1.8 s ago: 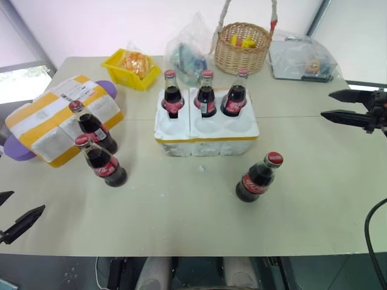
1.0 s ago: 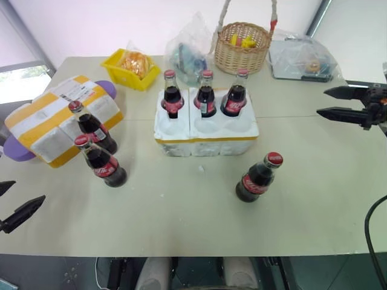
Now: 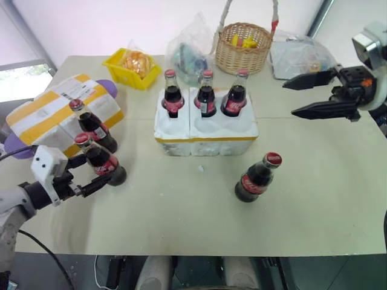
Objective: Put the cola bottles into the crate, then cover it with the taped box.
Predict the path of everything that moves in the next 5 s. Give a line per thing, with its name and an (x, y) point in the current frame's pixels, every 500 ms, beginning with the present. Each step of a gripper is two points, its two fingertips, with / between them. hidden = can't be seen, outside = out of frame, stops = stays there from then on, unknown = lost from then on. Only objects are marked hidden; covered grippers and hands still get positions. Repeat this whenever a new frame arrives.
glass cola bottle: (103, 162) (111, 152) (120, 142) (145, 107) (151, 102) (150, 113) (174, 104) (206, 96) (215, 110) (216, 117) (215, 117)
glass cola bottle: (95, 129) (98, 126) (102, 124) stops
yellow-taped foam box with purple handles: (64, 120) (68, 117) (71, 114) stops
white foam crate: (206, 123) (209, 123) (212, 122) (215, 118) (215, 118) (212, 121) stops
left gripper: (95, 155)/(113, 176) (109, 146)/(126, 166) (122, 138)/(138, 155) (151, 108)/(165, 125) (158, 105)/(171, 121) (157, 116)/(171, 132) (180, 107)/(193, 123) (210, 98)/(220, 113) (215, 102)/(225, 121) (192, 101)/(205, 127) (110, 111)/(132, 133)
right gripper: (282, 86)/(291, 112) (279, 89)/(288, 115) (276, 92)/(285, 118) (274, 95)/(284, 121) (277, 94)/(284, 120) (279, 94)/(285, 119) (280, 97)/(286, 122) (281, 101)/(287, 126) (281, 103)/(286, 128) (279, 105)/(284, 130) (278, 100)/(282, 127)

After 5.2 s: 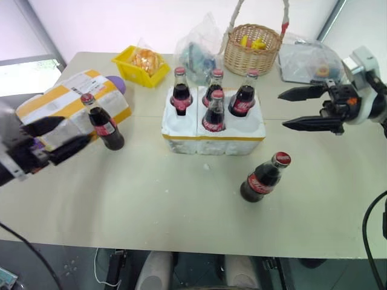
glass cola bottle: (102, 124) (102, 124) (102, 124) (102, 124) (106, 120) (154, 96) (176, 97) (178, 118) stops
left gripper: (65, 118)/(92, 137) (60, 121)/(87, 132) (83, 121)/(106, 133) (101, 117)/(118, 127) (106, 115)/(122, 126) (158, 94)/(169, 106) (182, 93)/(191, 108) (178, 101)/(188, 121) (150, 80)/(156, 106) (159, 97)/(162, 124) (168, 114)/(167, 143)
right gripper: (278, 97)/(282, 124) (275, 96)/(280, 122) (273, 95)/(279, 120) (272, 93)/(278, 120) (272, 92)/(278, 118) (273, 99)/(278, 125) (278, 102)/(282, 127) (282, 104)/(283, 128) (300, 109)/(295, 131) (288, 137)/(280, 159) (275, 164)/(266, 187)

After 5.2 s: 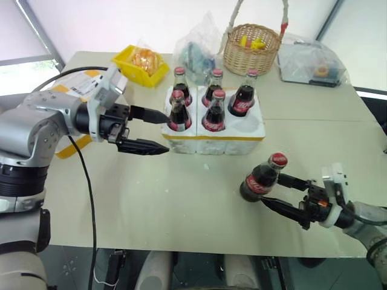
glass cola bottle: (263, 178) (265, 177) (276, 145) (277, 102) (251, 109) (245, 117) stops
yellow-taped foam box with purple handles: (72, 113) (72, 113) (72, 113) (72, 113) (72, 113) (72, 113) (72, 113) (72, 113) (70, 110) (68, 108) (81, 73)
left gripper: (171, 121)/(169, 150) (174, 120)/(172, 151) (177, 118)/(175, 149) (177, 117)/(176, 148) (173, 115)/(175, 147) (171, 116)/(174, 147) outside outside outside (35, 122)/(41, 137) (36, 84)/(43, 100)
right gripper: (270, 175)/(260, 198) (256, 163)/(248, 184) (262, 135)/(255, 152) (263, 96)/(255, 112) (244, 102)/(232, 117) (250, 100)/(239, 121) (272, 89)/(267, 116) (284, 82)/(283, 114) (284, 85)/(283, 116) (285, 88)/(284, 119) (287, 91)/(287, 121)

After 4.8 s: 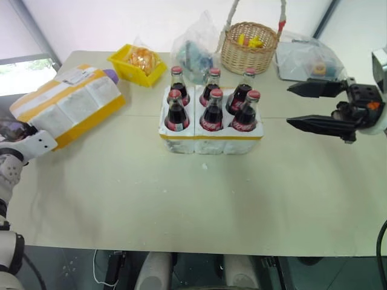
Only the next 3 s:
yellow-taped foam box with purple handles: (68, 106) (100, 24) (198, 33) (213, 78) (217, 93) stops
left gripper: (35, 121)/(41, 135) (38, 29)/(46, 46) (124, 27)/(127, 43) (147, 67)/(148, 82) (154, 82)/(154, 106) (130, 111)/(140, 140) (109, 129)/(127, 154)
right gripper: (287, 89)/(286, 120) (288, 93)/(287, 123) (299, 108)/(295, 133) (297, 114)/(290, 136) (293, 115)/(287, 137) (292, 120)/(286, 141) (291, 123)/(285, 143)

